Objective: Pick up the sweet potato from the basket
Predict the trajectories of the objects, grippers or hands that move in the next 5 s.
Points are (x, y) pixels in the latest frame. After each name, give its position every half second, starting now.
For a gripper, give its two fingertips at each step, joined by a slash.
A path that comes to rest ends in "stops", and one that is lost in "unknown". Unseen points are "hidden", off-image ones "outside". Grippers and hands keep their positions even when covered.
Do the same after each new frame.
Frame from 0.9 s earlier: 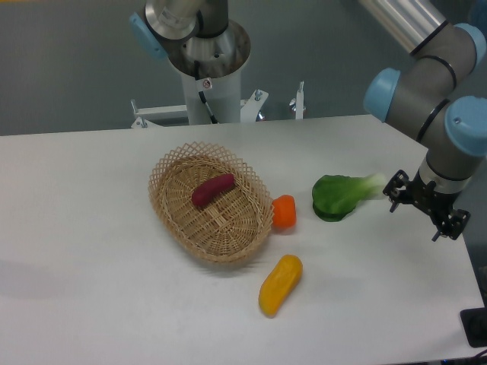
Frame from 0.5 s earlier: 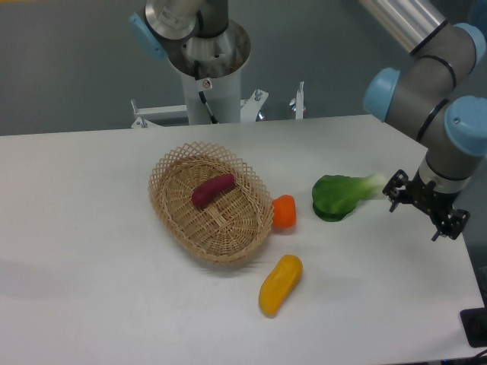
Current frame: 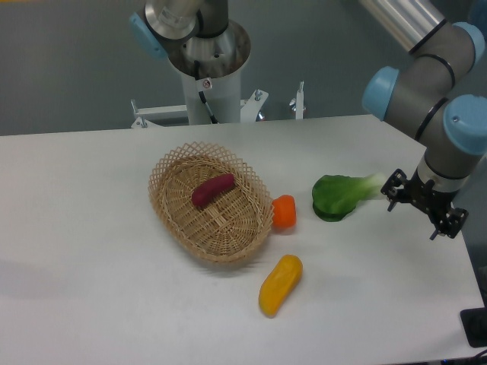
purple sweet potato: (212, 189) (212, 189) (212, 189) (212, 189) (212, 189) (212, 189) (213, 189) (215, 192) (251, 202) (312, 203) (377, 203)
gripper: (432, 234)/(392, 208) (397, 225)/(359, 200) (305, 210)/(273, 184) (251, 209)/(220, 183) (221, 206)/(193, 181) (214, 202)/(187, 177) (209, 200)/(193, 185) (203, 197)/(202, 196) (238, 210)/(236, 209) (304, 210)/(302, 210) (372, 211)/(369, 209)

